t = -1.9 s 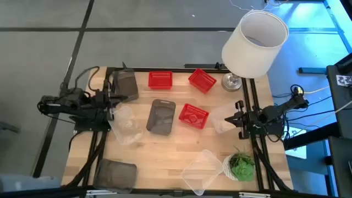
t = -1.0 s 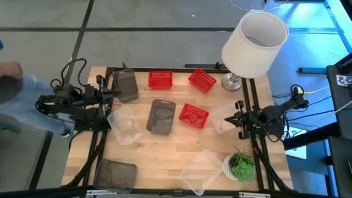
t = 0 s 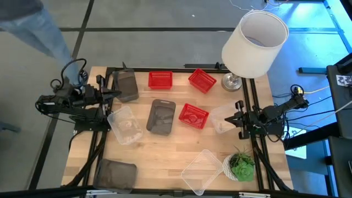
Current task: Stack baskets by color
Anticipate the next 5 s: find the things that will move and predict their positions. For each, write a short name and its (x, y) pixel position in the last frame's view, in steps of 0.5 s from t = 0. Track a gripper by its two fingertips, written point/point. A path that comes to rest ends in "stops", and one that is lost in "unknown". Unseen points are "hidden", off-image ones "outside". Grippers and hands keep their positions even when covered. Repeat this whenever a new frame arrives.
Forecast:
robot's left gripper: (122, 92)/(122, 92) (122, 92)/(122, 92) (124, 88)/(124, 88) (128, 95)/(128, 95) (133, 100)/(133, 100) (134, 107)/(134, 107) (135, 116)/(137, 119) (155, 131)/(157, 134) (178, 149)/(179, 152) (184, 157)/(184, 161) (187, 159)/(187, 163)
robot's right gripper: (225, 120)/(225, 119) (225, 120)/(225, 119) (227, 113)/(227, 113) (226, 112)/(227, 112) (226, 112)/(226, 112) (226, 112)/(227, 112) (227, 112)/(227, 112) (230, 116)/(230, 116) (231, 122)/(231, 121) (229, 123)/(228, 122) (227, 123)/(227, 123)

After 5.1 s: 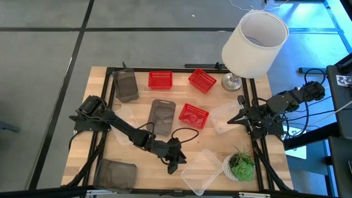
gray plastic container: (115, 176) (115, 176) (115, 176) (115, 176) (115, 176) (115, 176) (115, 176) (115, 176) (117, 175) (118, 175) (126, 169)
robot's left gripper: (187, 160)/(187, 163) (187, 160)/(187, 164) (172, 150)/(172, 154) (142, 164)/(143, 167) (136, 175)/(139, 176) (138, 179)/(141, 180) (132, 188)/(136, 190) (132, 177)/(136, 179) (137, 173)/(140, 174) (140, 173)/(143, 174) (149, 175)/(149, 175)
robot's right gripper: (227, 124)/(227, 123) (221, 130)/(221, 130) stops

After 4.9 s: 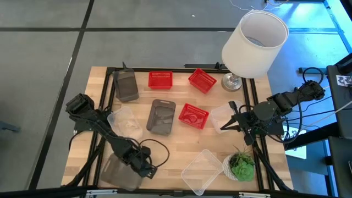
gray plastic container: (123, 172) (137, 156) (153, 117) (161, 105) (160, 109) (157, 111) stops
robot's left gripper: (146, 173)/(146, 173) (155, 164)/(155, 164) (158, 134)/(158, 134) (160, 123)/(160, 123) (163, 127)/(163, 127) (161, 128)/(161, 128) (161, 126)/(161, 128) (158, 109)/(159, 112) (152, 106)/(153, 109) (144, 126)/(145, 129) (138, 138)/(140, 140)
robot's right gripper: (221, 130)/(221, 129) (221, 130)/(221, 129) (221, 130)/(221, 129) (218, 119)/(218, 118) (218, 118)/(218, 117) (218, 118)/(218, 117) (218, 118)/(218, 117) (218, 120)/(218, 119) (216, 125)/(216, 124) (218, 123)/(217, 122) (218, 127)/(218, 126)

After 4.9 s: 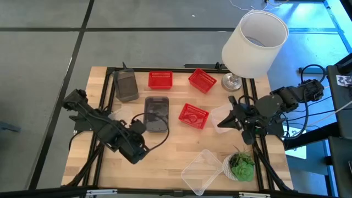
clear plastic container: (125, 125) (125, 125) (126, 125) (126, 125) (127, 125) (128, 127) (135, 137) (150, 149) (159, 146) (157, 135) (154, 124)
robot's left gripper: (140, 139)/(141, 141) (136, 139)/(138, 140) (136, 136)/(138, 137) (136, 134)/(137, 136) (137, 134)/(139, 136) (141, 139)/(141, 139) (148, 156)/(148, 156) (160, 167)/(160, 167) (170, 171)/(170, 171) (167, 155)/(167, 155) (160, 142)/(160, 142)
robot's right gripper: (218, 127)/(218, 127) (218, 127)/(218, 126) (219, 128)/(219, 128) (219, 128)/(219, 128) (219, 128)/(219, 128) (219, 128)/(219, 128) (219, 128)/(219, 128) (223, 131)/(223, 130) (226, 137)/(226, 137) (218, 148)/(218, 148) (205, 156)/(205, 156)

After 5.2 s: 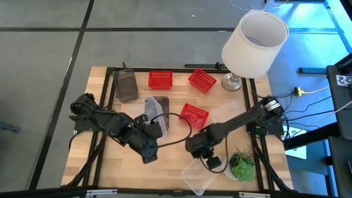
clear plastic container: (153, 120) (155, 122) (157, 124) (159, 127) (184, 145) (191, 156) (185, 155) (178, 150) (169, 145) (162, 140) (167, 142)
clear plastic container: (202, 172) (199, 169) (196, 166) (193, 163) (193, 163) (191, 162) (186, 158) (179, 152) (170, 148) (164, 144) (168, 147)
robot's left gripper: (157, 140)/(157, 140) (157, 140)/(157, 140) (156, 143)/(156, 143) (165, 149)/(165, 149) (190, 169)/(190, 169) (194, 177)/(194, 177) (186, 172)/(186, 172) (185, 168)/(185, 168) (183, 162)/(183, 162) (175, 157)/(175, 157) (182, 159)/(182, 159)
robot's right gripper: (204, 158)/(203, 158) (192, 155)/(192, 155) (186, 148)/(186, 148) (201, 147)/(201, 147) (216, 140)/(215, 140) (218, 139)/(217, 139) (218, 139)/(217, 139) (217, 139)/(217, 138) (216, 136)/(216, 136) stops

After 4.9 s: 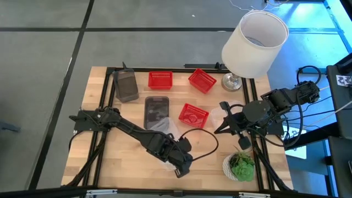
clear plastic container: (228, 117) (228, 117) (228, 117) (228, 117) (228, 117) (228, 117) (229, 117) (229, 115) (226, 113) (221, 112) (212, 112)
robot's left gripper: (183, 157)/(183, 157) (178, 163)/(178, 163) (179, 162)/(179, 163) (179, 159)/(180, 161) (177, 143)/(178, 146) (172, 136)/(173, 139) (167, 135)/(168, 137) (166, 133)/(167, 135) (166, 132)/(167, 134) (166, 133)/(166, 136) (157, 136)/(158, 138)
robot's right gripper: (215, 134)/(215, 133) (215, 134)/(215, 133) (215, 134)/(215, 133) (218, 132)/(218, 131) (225, 120)/(225, 120) (220, 117)/(223, 114) (218, 121)/(221, 117) (214, 126)/(217, 123) (214, 124)/(214, 124) (217, 124)/(217, 124) (208, 132)/(208, 132)

